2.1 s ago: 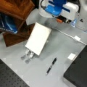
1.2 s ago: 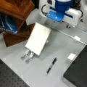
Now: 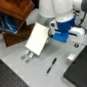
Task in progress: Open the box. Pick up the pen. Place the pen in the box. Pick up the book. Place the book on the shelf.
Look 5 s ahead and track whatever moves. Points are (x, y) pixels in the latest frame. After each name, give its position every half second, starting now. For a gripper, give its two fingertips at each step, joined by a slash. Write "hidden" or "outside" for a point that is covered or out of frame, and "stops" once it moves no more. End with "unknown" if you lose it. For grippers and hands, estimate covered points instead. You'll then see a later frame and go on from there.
gripper: (64, 43)/(76, 46) (66, 50)/(77, 52) (66, 53)/(77, 54) (68, 56)/(77, 56) (70, 56)/(78, 55) (70, 58)/(78, 56) (71, 60)/(78, 57) (71, 60)/(78, 57) (73, 59)/(76, 58) (74, 59)/(75, 59) (74, 58)/(75, 58)

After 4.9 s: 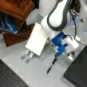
gripper: (74, 59)/(75, 58) (76, 57)/(77, 56) (78, 56)/(79, 55) (85, 53)/(86, 53) outside outside outside outside outside outside outside

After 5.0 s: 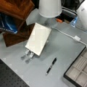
gripper: outside outside outside outside (85, 55)/outside (72, 52)/outside (62, 47)/(79, 51) (59, 49)/(76, 50) (54, 53)/(69, 50) (50, 55)/(64, 51) (49, 59)/(62, 55)

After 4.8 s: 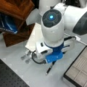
black pen: (51, 66) (51, 66) (51, 66) (51, 66) (51, 66) (51, 66) (51, 66) (52, 66) (52, 66) (53, 64) (54, 60)
gripper: (49, 58)/(63, 53) (46, 61)/(59, 57) (45, 61)/(57, 58) (46, 62)/(58, 59) (46, 64)/(57, 61) (46, 66)/(57, 63) (46, 66)/(57, 64) (49, 66)/(54, 64) (51, 65)/(52, 65) (52, 64)/(53, 64) (53, 60)/(54, 60)

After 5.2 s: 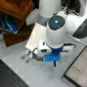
black pen: (54, 58) (64, 55) (73, 54) (79, 56) (84, 59) (86, 64) (86, 68) (86, 70) stops
gripper: (54, 58)/(55, 58) (63, 55)/(65, 55) (73, 54)/(75, 54) (79, 55)/(81, 56) (83, 58)/(85, 59) outside outside outside (85, 65)/outside (83, 63)/outside (81, 58)/outside

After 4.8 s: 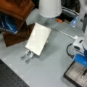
gripper: (82, 60)/outside (76, 56)/outside (65, 50)/(79, 55) (57, 46)/(70, 51) (50, 43)/(63, 47) (44, 38)/(55, 43) (42, 33)/(52, 38) (43, 30)/(52, 35) (44, 29)/(52, 34) (44, 29)/(51, 34) (45, 30)/(51, 34)

